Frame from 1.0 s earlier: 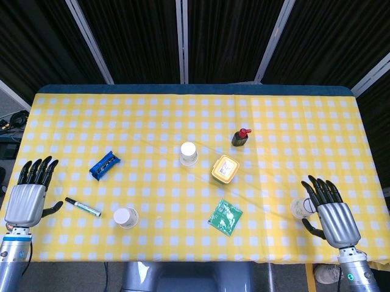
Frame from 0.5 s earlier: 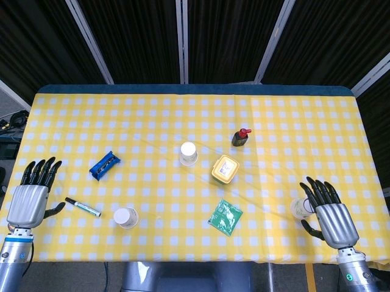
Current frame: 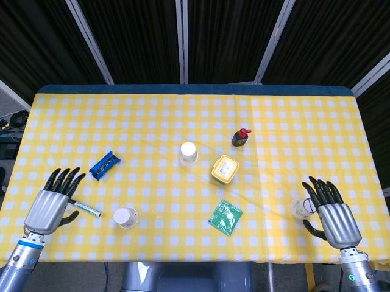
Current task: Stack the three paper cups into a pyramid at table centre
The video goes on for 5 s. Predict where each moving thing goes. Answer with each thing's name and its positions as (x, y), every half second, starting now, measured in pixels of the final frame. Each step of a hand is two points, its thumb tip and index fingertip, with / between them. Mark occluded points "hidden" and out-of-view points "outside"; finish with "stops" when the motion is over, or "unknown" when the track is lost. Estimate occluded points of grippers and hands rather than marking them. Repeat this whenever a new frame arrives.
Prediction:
white paper cup: (126, 217) (126, 217) (127, 217) (130, 215) (141, 192) (158, 164) (165, 149) (170, 152) stops
left robot hand: (78, 212)/(85, 174) (101, 226)/(116, 201) (117, 221)/(130, 203) (121, 221)/(133, 203) (132, 199)/(143, 179) (150, 170)/(161, 149) (158, 156)/(170, 132) (163, 159)/(178, 132) (153, 164)/(168, 131) (116, 180)/(125, 144) (91, 190)/(95, 153)
right robot hand: (303, 220)/(302, 182) (305, 220)/(303, 182) (306, 220)/(306, 181) (307, 219)/(307, 181) (312, 216)/(313, 177) (321, 210)/(326, 172) (326, 207)/(333, 170) (326, 207)/(333, 170) (324, 209)/(330, 172) (314, 219)/(315, 180) (302, 227)/(299, 192)

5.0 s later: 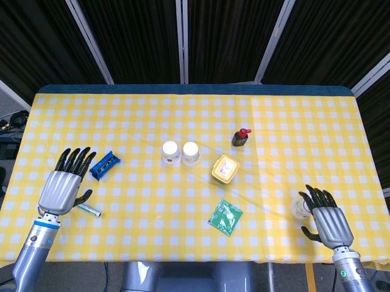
white paper cup with black marking: (303, 208) (303, 208) (305, 210) (298, 204) (278, 184) (234, 156) (186, 144) (175, 146) (177, 146) (182, 144) (184, 144)
left robot hand: (91, 190)/(95, 153) (90, 192)/(93, 154) (90, 192)/(93, 154) (88, 191)/(91, 152) (85, 188)/(85, 149) (81, 183)/(81, 144) (80, 181)/(79, 141) (78, 179)/(77, 140) stops
right robot hand: (302, 227)/(299, 192) (301, 222)/(299, 193) (308, 218)/(307, 199) (301, 212)/(300, 193) (282, 193)/(279, 174) (238, 164)/(233, 145) (190, 150)/(184, 131) (180, 152)/(173, 133) (180, 152)/(172, 134) (184, 150)/(176, 132) (185, 151)/(174, 125)

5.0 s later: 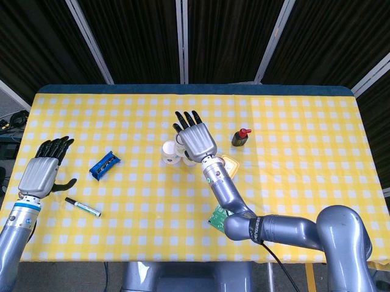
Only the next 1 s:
left robot hand: (76, 179)/(74, 139) (69, 178)/(65, 137) (65, 198)/(61, 155)
right robot hand: (185, 151)/(174, 125) (218, 153)/(206, 121) (287, 196)/(286, 159)

